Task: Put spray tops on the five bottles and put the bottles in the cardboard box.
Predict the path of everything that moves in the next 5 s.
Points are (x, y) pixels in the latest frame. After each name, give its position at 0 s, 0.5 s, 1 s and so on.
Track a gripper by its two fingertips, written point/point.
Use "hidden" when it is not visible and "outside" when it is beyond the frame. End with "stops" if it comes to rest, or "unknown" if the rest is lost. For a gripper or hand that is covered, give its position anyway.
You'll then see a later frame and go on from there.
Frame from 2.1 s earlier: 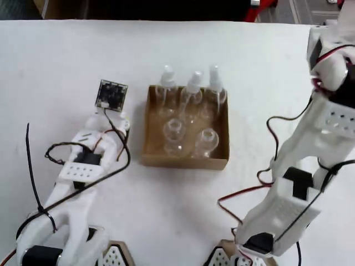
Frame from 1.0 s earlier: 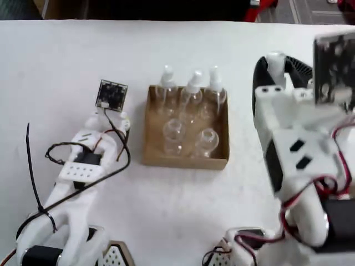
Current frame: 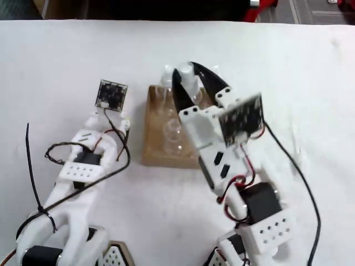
white spray top: (189, 79) (175, 79) (171, 79) (174, 82) (175, 97) (177, 105) (178, 109) (182, 113) (184, 119) (184, 123) (183, 125)
right gripper: (175, 69)/(191, 62) (161, 70)/(176, 62) (158, 70)/(172, 63) (162, 72)/(176, 66) (164, 88)/(177, 81) (166, 97)/(180, 91) (168, 102)/(182, 97) (173, 105)/(187, 101) (175, 107)/(193, 100) (178, 102)/(202, 92) (234, 96)/(260, 93)

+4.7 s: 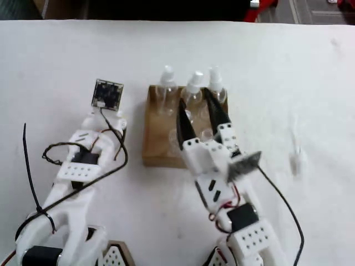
left gripper: (113, 124)/(116, 125) (113, 124)/(116, 125) (113, 124)/(116, 125) (113, 124)/(116, 125) (113, 124)/(116, 125) (113, 124)/(116, 125) (113, 124)/(116, 125) (112, 122)/(115, 123) (106, 117)/(109, 118) (110, 117)/(113, 118) (113, 117)/(116, 119)
right gripper: (181, 98)/(206, 88) (268, 95)/(296, 96) (293, 125)/(316, 133) (301, 139)/(322, 150) (302, 141)/(322, 152) (303, 142)/(323, 153) (302, 142)/(323, 153) (301, 142)/(319, 152) (294, 146)/(304, 150) (298, 158)/(308, 162) (304, 158)/(315, 163)

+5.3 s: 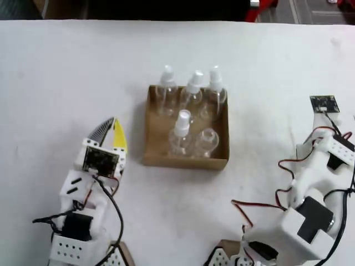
right gripper: (302, 156)/(314, 160) (296, 153)/(308, 156) (290, 151)/(301, 155) (286, 147)/(295, 154) (274, 141)/(281, 147) (273, 135)/(280, 137) (279, 129)/(287, 124) (268, 123)/(278, 119) (272, 124)/(283, 120) (287, 132)/(295, 125) (316, 155)/(322, 146)

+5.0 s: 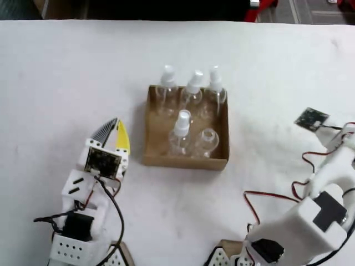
right gripper: (316, 155)/(322, 146) (332, 193)/(336, 183) (315, 188)/(319, 179) (288, 167)/(293, 158) (268, 148)/(274, 138) (270, 148)/(273, 137) (268, 142)/(269, 131) (268, 140)/(270, 130) (269, 139)/(271, 130) (272, 135)/(274, 127) (276, 130)/(279, 123)

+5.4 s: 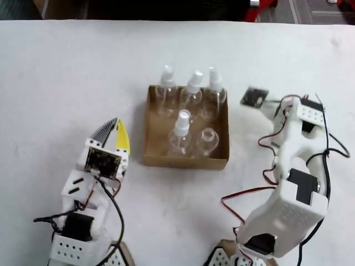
white spray top: hidden hidden hidden (231, 69) (214, 66) (216, 73) (215, 84) (212, 98) (214, 110) (216, 122) (216, 124)
right gripper: (279, 127)/(282, 120) (278, 111)/(284, 105) (272, 89)/(283, 83) (228, 66)/(247, 61) (204, 60)/(221, 55) (205, 66)/(223, 63) (204, 77)/(221, 74) (202, 91)/(218, 89) (205, 104)/(220, 103) (207, 114)/(223, 114) (207, 117)/(223, 116)

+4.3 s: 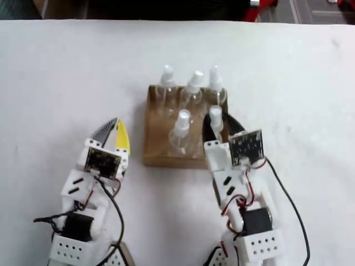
white spray top: (216, 121) (216, 124) (215, 125) (215, 126) (219, 127) (220, 127) (215, 127) (212, 128) stops
left gripper: (117, 118)/(120, 119) (117, 118)/(120, 119) (117, 118)/(120, 119) (117, 118)/(120, 119) (117, 118)/(120, 119) (117, 118)/(120, 119) (117, 118)/(120, 119) (101, 117)/(104, 118) (89, 116)/(92, 117) (86, 116)/(89, 117) (89, 125)/(93, 125)
right gripper: (207, 114)/(223, 112) (207, 116)/(223, 116) (207, 118)/(224, 116) (206, 120)/(225, 115) (212, 118)/(231, 112) (214, 118)/(241, 111) (225, 119)/(262, 111) (254, 129)/(275, 126) (275, 139)/(281, 140) (283, 145)/(288, 146) (286, 155)/(291, 157)

